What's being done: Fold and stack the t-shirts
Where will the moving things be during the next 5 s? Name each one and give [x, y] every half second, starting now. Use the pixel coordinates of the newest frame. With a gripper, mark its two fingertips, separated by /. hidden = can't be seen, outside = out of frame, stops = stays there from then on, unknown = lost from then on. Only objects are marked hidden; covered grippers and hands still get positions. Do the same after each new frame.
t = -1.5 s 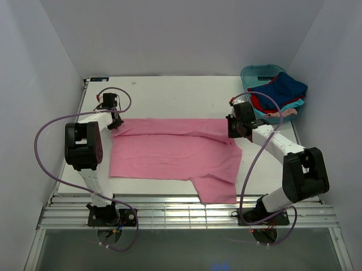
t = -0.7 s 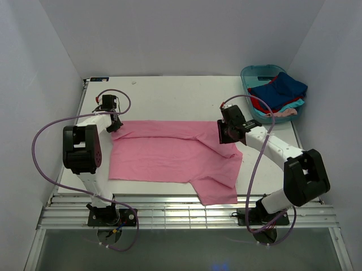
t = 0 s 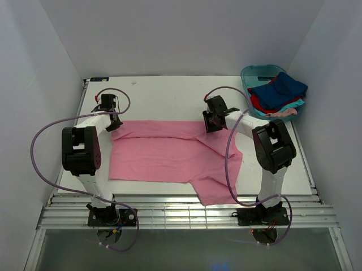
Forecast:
pink t-shirt: [179, 157] [179, 157] [179, 157] [179, 157] [179, 158] [179, 158] [179, 158] [179, 158] [179, 152] [181, 137] [182, 129]
robot's left gripper: [115, 128]/[115, 128] [114, 128]/[115, 128] [114, 128]/[115, 128] [115, 128]/[115, 128] [116, 128]/[116, 128] [120, 132]/[120, 132] [115, 144]/[116, 144] [116, 129]/[116, 129] [120, 132]/[120, 132] [124, 110]/[124, 110] [131, 102]/[133, 102]
robot's right gripper: [208, 129]/[213, 128] [209, 129]/[210, 129] [210, 131]/[210, 131] [198, 159]/[199, 158] [196, 157]/[202, 154] [209, 150]/[213, 148] [214, 146]/[218, 145] [222, 134]/[225, 134] [226, 134]/[228, 134] [226, 109]/[228, 109] [229, 100]/[234, 101]

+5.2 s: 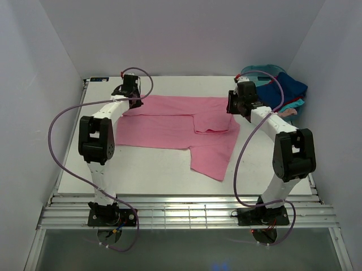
robot's left gripper: [134, 105]/[136, 105] [133, 126]/[134, 125] [127, 131]/[128, 130] [105, 141]/[117, 137] [109, 146]/[122, 141] [96, 129]/[106, 124] [99, 119]/[107, 114] [108, 111]/[115, 107] [109, 140]/[119, 134] [113, 144]/[122, 138] [111, 143]/[120, 137]
robot's right gripper: [228, 108]/[233, 108] [224, 131]/[228, 131] [224, 137]/[227, 137] [228, 135]/[234, 136] [222, 157]/[227, 157] [218, 156]/[224, 156] [211, 134]/[214, 134] [211, 117]/[212, 117] [187, 140]/[188, 140] [172, 148]/[172, 148] [173, 148]/[173, 148]

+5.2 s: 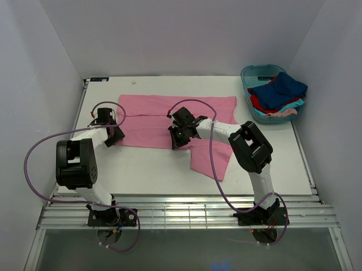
pink t-shirt: [182, 129] [181, 130] [176, 130] [169, 131] [168, 132] [168, 132] [168, 132] [169, 131] [176, 128] [179, 126] [179, 126]
robot's left gripper: [114, 144]/[122, 138] [121, 140]/[121, 140] [111, 133]/[111, 133] [99, 137]/[104, 135] [96, 143]/[105, 140] [104, 136]/[109, 135] [110, 131]/[110, 131] [115, 139]/[115, 139] [124, 133]/[124, 133] [126, 131]/[126, 131] [99, 133]/[109, 128]
robot's right gripper: [173, 148]/[173, 147] [173, 147]/[174, 147] [174, 147]/[175, 147] [175, 147]/[175, 147] [175, 147]/[175, 147] [186, 135]/[186, 135] [210, 123]/[211, 123] [213, 124]/[213, 124] [223, 121]/[223, 121] [230, 120]/[231, 120] [215, 127]/[222, 126]

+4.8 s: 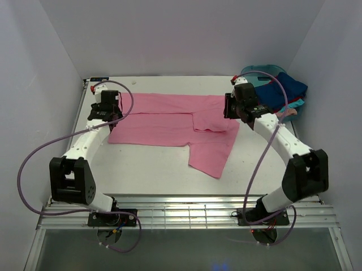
pink t-shirt: [179, 126] [179, 126] [179, 126] [179, 126] [179, 126] [179, 126] [179, 126] [178, 122] [178, 118] [177, 116] [176, 115]
robot's left gripper: [104, 120]/[115, 116] [101, 143]/[111, 138] [105, 142]/[114, 137] [107, 141]/[113, 138] [107, 141]/[113, 138] [107, 140]/[113, 138] [111, 138]/[111, 138] [113, 131]/[113, 131] [118, 119]/[118, 119] [118, 113]/[118, 113] [120, 114]/[120, 114]
robot's right gripper: [225, 112]/[232, 112] [213, 153]/[217, 152] [214, 157]/[218, 156] [216, 167]/[220, 167] [216, 172]/[221, 172] [216, 173]/[218, 173] [220, 174]/[221, 174] [219, 151]/[220, 151] [222, 117]/[223, 117] [228, 101]/[228, 101] [227, 105]/[228, 105]

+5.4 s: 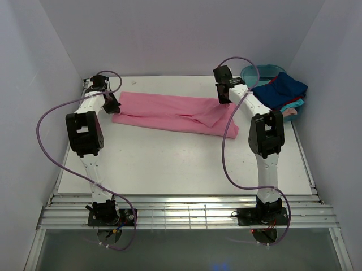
robot's left gripper: [119, 112]/[119, 112] [109, 114]/[118, 109] [119, 97]/[129, 93] [135, 117]/[145, 113] [138, 120]/[147, 117] [138, 121]/[147, 119] [138, 122]/[146, 120] [138, 123]/[147, 121] [137, 126]/[146, 123] stops
robot's right gripper: [229, 101]/[229, 101] [227, 103]/[235, 102] [218, 96]/[227, 95] [208, 120]/[215, 118] [211, 121]/[211, 121] [207, 103]/[207, 103] [207, 103]/[215, 102] [207, 102]/[214, 100] [203, 103]/[209, 102] [203, 108]/[208, 107] [204, 108]/[206, 108]

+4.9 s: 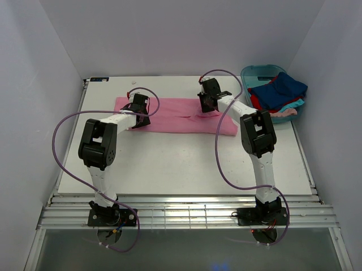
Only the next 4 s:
robot's right gripper: [205, 109]/[205, 109] [203, 108]/[208, 107] [205, 109]/[205, 109] [201, 102]/[202, 101] [193, 97]/[195, 96] [191, 103]/[196, 102] [193, 104]/[199, 103] [195, 107]/[198, 106] [194, 104]/[196, 104]

